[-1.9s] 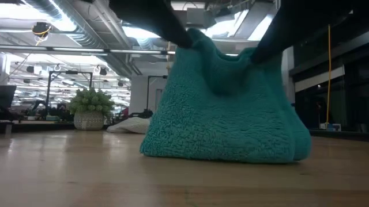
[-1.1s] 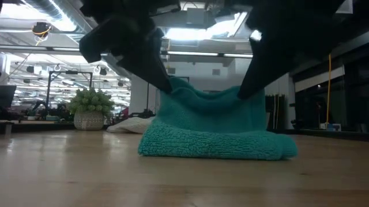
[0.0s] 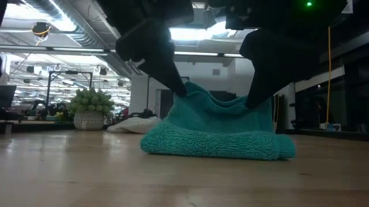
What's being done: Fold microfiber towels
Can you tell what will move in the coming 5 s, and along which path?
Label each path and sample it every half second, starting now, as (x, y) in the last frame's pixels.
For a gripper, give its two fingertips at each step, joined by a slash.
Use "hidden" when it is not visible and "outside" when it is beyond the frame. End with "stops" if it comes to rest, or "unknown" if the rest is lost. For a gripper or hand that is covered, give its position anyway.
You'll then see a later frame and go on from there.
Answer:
teal microfiber towel: (219, 129) (217, 142) stops
robot's left gripper: (184, 93)/(184, 94) (180, 101)/(180, 104) (165, 71)/(164, 72) (145, 19)/(142, 13) stops
robot's right gripper: (249, 112)/(249, 112) (239, 116)/(245, 109) (248, 103)/(253, 97) (254, 105)/(250, 102) (228, 86)/(223, 91) (226, 162)/(210, 146) (198, 134)/(194, 117) (214, 164)/(210, 142) (211, 166)/(208, 144) (218, 172)/(215, 152) (214, 163)/(215, 141)

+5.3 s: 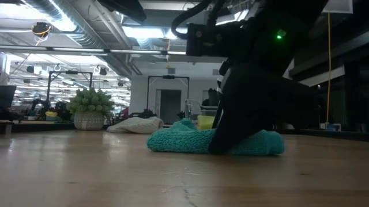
teal microfiber towel: (215, 140) (209, 139) (203, 136) (200, 135) (199, 135) (199, 135) (199, 135) (199, 135) (220, 118) (235, 77) (235, 68)
robot's right gripper: (217, 166)/(218, 145) (212, 171)/(214, 156) (205, 163)/(207, 158) (201, 158)/(202, 157) (199, 159)/(199, 158) (198, 159)/(199, 158) (198, 159)/(199, 158) (198, 159)/(199, 158) (214, 120)/(215, 120) (239, 62)/(239, 62) (224, 54)/(224, 54)

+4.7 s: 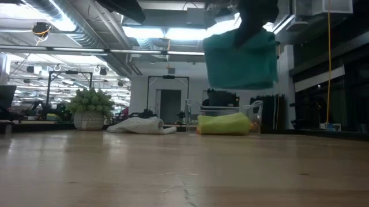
teal microfiber towel: (240, 60) (231, 73) (222, 88) (217, 100) (217, 101) (217, 101) (218, 105) (220, 107) (222, 108) (223, 110) (223, 113)
robot's left gripper: (144, 20)/(140, 14) (144, 21)/(140, 15) (147, 42)/(145, 39) (155, 51)/(156, 49) stops
robot's right gripper: (236, 50)/(236, 50) (223, 65)/(223, 65) (216, 74)/(215, 74) (214, 92)/(214, 91) (215, 92)/(215, 92) (213, 92)/(213, 92) (218, 102)/(218, 102) (219, 105)/(219, 104) (220, 106)/(219, 106) (215, 93)/(216, 94) (214, 107)/(221, 109)

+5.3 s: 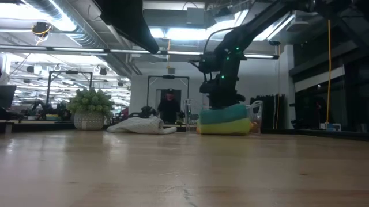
robot's left gripper: (157, 52)/(157, 51) (156, 53)/(157, 51) (154, 54)/(154, 54) (154, 54)/(155, 53) (155, 54)/(155, 53) (170, 40)/(173, 37) (123, 48)/(127, 48) (123, 99)/(128, 99) (122, 129)/(127, 129) (130, 135)/(135, 130) (190, 56)/(194, 45)
robot's right gripper: (214, 120)/(222, 121) (213, 103)/(221, 105) (231, 95)/(237, 94) (235, 123)/(240, 121) (229, 98)/(234, 96) (237, 76)/(241, 76) (239, 48)/(242, 51) (238, 31)/(241, 36) (236, 29)/(237, 34) (238, 29)/(239, 34) (246, 14)/(248, 22)

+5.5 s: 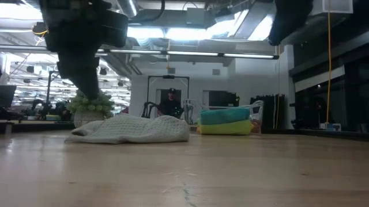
white waffle-weave towel: (131, 130) (131, 130) (131, 130) (131, 130) (132, 130) (133, 130) (142, 126) (180, 108) (243, 95) (259, 94) (262, 95)
robot's left gripper: (95, 99)/(95, 94) (66, 89)/(61, 84) (78, 56)/(75, 51) (81, 55)/(78, 51) (83, 54)/(81, 50) stops
robot's right gripper: (269, 43)/(271, 47) (203, 63)/(202, 74) (106, 108)/(117, 108) (64, 147)/(82, 138) (71, 157)/(90, 151) (88, 162)/(89, 162) (131, 141)/(131, 141) (184, 50)/(185, 50) outside outside (231, 2)/(231, 2)

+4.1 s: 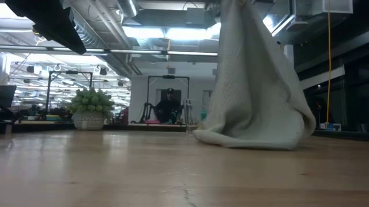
white waffle-weave towel: (257, 94) (259, 94) (263, 95) (269, 93) (261, 87) (252, 85) (247, 87) (242, 87) (238, 85) (244, 82) (246, 79)
robot's left gripper: (84, 53)/(81, 48) (84, 53)/(81, 48) (84, 52)/(82, 48) (129, 31)/(132, 27) (171, 26)/(174, 22) outside outside outside (203, 37)/(206, 27) (198, 45)/(198, 34) (190, 89)/(188, 81)
robot's right gripper: outside outside (232, 5)/(232, 5) (236, 6)/(236, 6) outside outside outside outside outside outside outside

